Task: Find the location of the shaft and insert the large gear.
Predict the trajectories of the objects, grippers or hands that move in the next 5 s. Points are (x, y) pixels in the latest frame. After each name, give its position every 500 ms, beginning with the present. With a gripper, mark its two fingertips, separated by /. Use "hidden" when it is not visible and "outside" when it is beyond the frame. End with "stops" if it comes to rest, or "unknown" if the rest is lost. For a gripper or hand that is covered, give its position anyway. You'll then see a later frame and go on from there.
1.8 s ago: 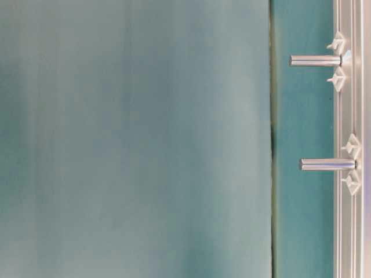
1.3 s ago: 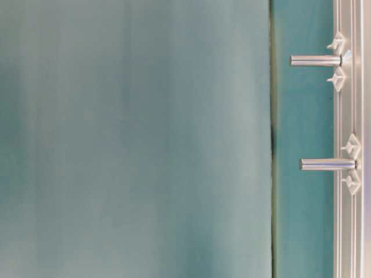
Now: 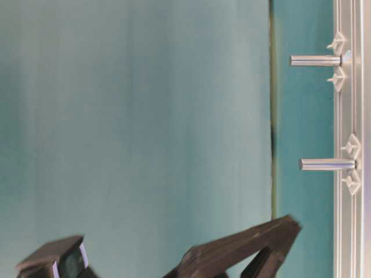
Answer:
robot's left gripper: (273, 222)/(275, 224) (330, 199)/(332, 200) (364, 202)/(368, 203) outside outside outside outside outside outside outside outside

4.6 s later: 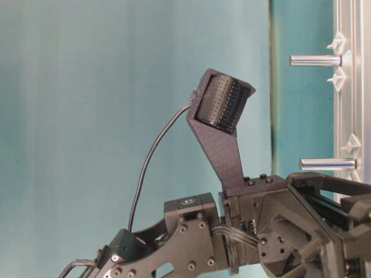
large blue gear: hidden hidden hidden hidden (366, 174) (338, 144) (284, 123) (259, 96) (251, 71) (249, 68) (253, 56)
robot's left gripper: outside outside outside outside (351, 148)/outside (299, 132)/(332, 146) (242, 110)/(261, 118) (226, 85)/(241, 88) (223, 63)/(237, 62) (223, 61)/(237, 59) (221, 45)/(235, 41)

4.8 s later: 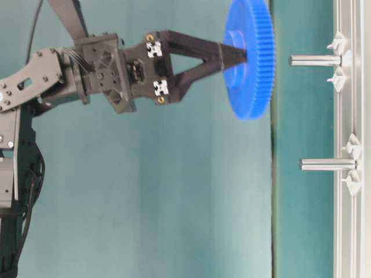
large blue gear: (249, 57) (261, 55) (277, 55) (281, 57) (286, 58) (289, 59) (289, 59) (290, 59) (291, 59) (324, 59) (329, 59)
robot's left gripper: (222, 50)/(236, 46) (233, 48)/(249, 45) (247, 48)/(264, 44) (262, 50)/(282, 45) (266, 56)/(286, 52) (262, 63)/(281, 59) (262, 63)/(280, 59) (262, 63)/(281, 59) (259, 60)/(281, 55) (234, 53)/(253, 46) (234, 52)/(253, 46)

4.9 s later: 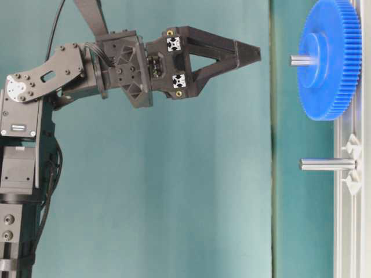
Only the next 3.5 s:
robot's left gripper: (234, 53)/(253, 47) (237, 44)/(257, 37) (235, 44)/(254, 36) (217, 50)/(233, 41) (213, 51)/(227, 42) (213, 52)/(227, 43) (214, 52)/(228, 44) (214, 55)/(228, 47)

